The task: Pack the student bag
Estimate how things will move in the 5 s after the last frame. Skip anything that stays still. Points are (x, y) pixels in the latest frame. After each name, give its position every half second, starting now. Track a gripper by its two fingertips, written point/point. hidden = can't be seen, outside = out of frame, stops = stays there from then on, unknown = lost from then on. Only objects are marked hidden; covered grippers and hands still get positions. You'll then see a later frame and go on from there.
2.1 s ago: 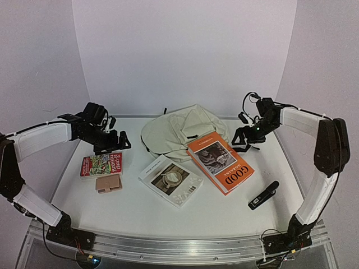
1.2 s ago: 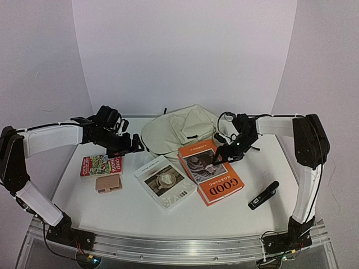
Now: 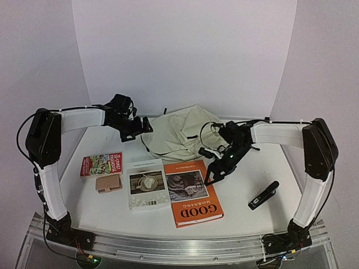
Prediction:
cream backpack: (185, 133) (186, 133) (195, 133) (210, 129) (221, 138) (212, 147) (209, 150) stops
left gripper: (153, 131)/(135, 138) (156, 138)/(143, 145) (169, 138)/(167, 140) (195, 125)/(193, 127) (208, 131)/(205, 133) (222, 157)/(214, 162) (196, 144)/(186, 148) (180, 134)/(172, 137) (178, 136)/(171, 138) (178, 137)/(171, 139) (177, 138)/(171, 141)
right gripper: (205, 184)/(218, 180) (214, 148)/(229, 147) (214, 152)/(228, 152) (219, 145)/(234, 146) (220, 135)/(235, 139) (225, 131)/(239, 134) (229, 138)/(244, 141) (226, 142)/(240, 145) (225, 143)/(239, 146) stops

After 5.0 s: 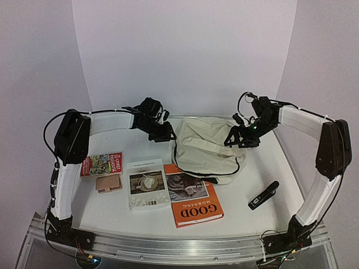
left gripper: (177, 138)/(171, 141) (176, 138)/(172, 140) (176, 138)/(173, 140) (177, 144)/(175, 146) (179, 150)/(177, 152) (168, 140)/(162, 145) (158, 130)/(147, 138) stops
right gripper: (224, 145)/(238, 147) (224, 146)/(238, 148) (224, 146)/(238, 149) (214, 146)/(228, 146) (204, 145)/(217, 144) (187, 151)/(199, 152) (172, 157)/(183, 159) (171, 158)/(181, 161) stops

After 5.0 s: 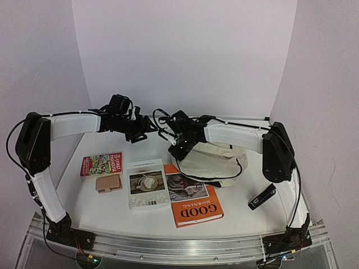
left gripper: (158, 130)/(147, 138) (161, 131)/(151, 139) (167, 133)/(158, 141) (170, 132)/(162, 140) (171, 133)/(163, 142) (172, 134)/(164, 143) (172, 132)/(165, 140) (172, 132)/(165, 140) (174, 134)/(167, 143) stops
right gripper: (171, 156)/(179, 161) (173, 155)/(180, 159) (175, 152)/(182, 157) (174, 155)/(181, 158) (176, 156)/(181, 158) (177, 155)/(181, 156) (177, 155)/(180, 156) (177, 156)/(180, 157) (178, 156)/(179, 157) (180, 157)/(182, 158) (186, 157)/(188, 158)

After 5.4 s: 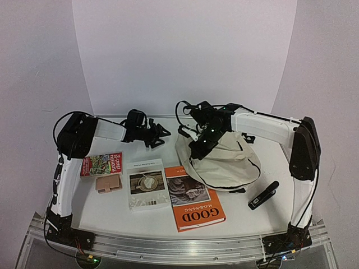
cream backpack: (218, 158) (219, 155) (211, 151) (199, 143) (195, 143) (195, 143) (195, 143) (194, 144) (192, 146) (192, 148) (192, 150)
orange Good Morning book: (194, 197) (194, 197) (194, 197) (193, 197) (189, 197) (189, 197) (189, 197) (185, 199) (180, 201) (178, 202) (176, 203)
white book with coffee photo: (148, 184) (148, 184) (148, 184) (147, 185) (143, 187) (142, 187) (142, 187) (139, 187) (134, 188) (131, 188) (130, 189)
pink wallet: (109, 183) (109, 183) (109, 183) (109, 183) (108, 183) (108, 183) (108, 183) (106, 183) (103, 183) stops
left gripper: (171, 134)/(164, 142) (185, 135)/(176, 144) (178, 136)/(176, 138) (166, 133)/(163, 136) (161, 129)/(152, 139) (174, 136)/(159, 145) (188, 164)/(174, 170) (179, 156)/(169, 160) (168, 144)/(162, 147) (178, 144)/(171, 148) (208, 154)/(194, 160)
right gripper: (191, 158)/(193, 159) (191, 149)/(193, 150) (193, 149)/(194, 151) (200, 157)/(202, 158) (205, 160)/(207, 161) (204, 161)/(205, 162) (204, 161)/(205, 161) (215, 156)/(217, 157) (228, 152)/(229, 153) stops

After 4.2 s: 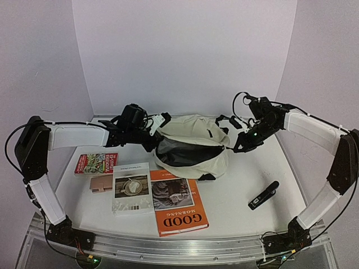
cream backpack: (192, 147) (192, 149) (192, 150) (193, 149) (193, 148) (191, 148) (186, 150) (183, 155) (183, 159) stops
left gripper: (163, 138)/(159, 141) (192, 149)/(182, 154) (215, 158)/(202, 164) (212, 157)/(210, 159) (209, 151)/(207, 153) (204, 149)/(201, 150) (192, 143)/(190, 144) (185, 153)/(181, 155) (191, 173)/(186, 176) (191, 189)/(186, 193) (190, 195)/(186, 199)
right gripper: (233, 150)/(234, 151) (231, 150)/(232, 152) (229, 150)/(231, 152) (235, 146)/(236, 148) (236, 145)/(237, 147) (232, 143)/(233, 144) (228, 142)/(229, 144) (219, 155)/(220, 156) (220, 165)/(223, 167) (218, 166)/(227, 167) (210, 164)/(221, 165)

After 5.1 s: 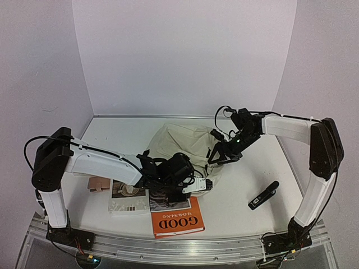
cream backpack: (184, 159) (184, 159) (184, 159) (184, 159) (184, 158) (185, 156) (190, 149) (207, 144) stops
left gripper: (190, 196)/(186, 200) (190, 196)/(186, 200) (190, 196)/(186, 200) (189, 197)/(185, 200) (188, 197)/(185, 200) (186, 195)/(184, 198) (186, 181)/(183, 184) (190, 170)/(186, 173) (174, 165)/(163, 177) (174, 198)/(165, 209) (166, 208)/(161, 218)
right gripper: (208, 163)/(219, 164) (201, 170)/(213, 169) (198, 174)/(209, 175) (204, 176)/(209, 177) (210, 167)/(212, 168) (219, 157)/(221, 158) (224, 152)/(226, 153) (239, 145)/(245, 146) (222, 149)/(236, 149) (209, 177)/(223, 175) (206, 183)/(219, 180)

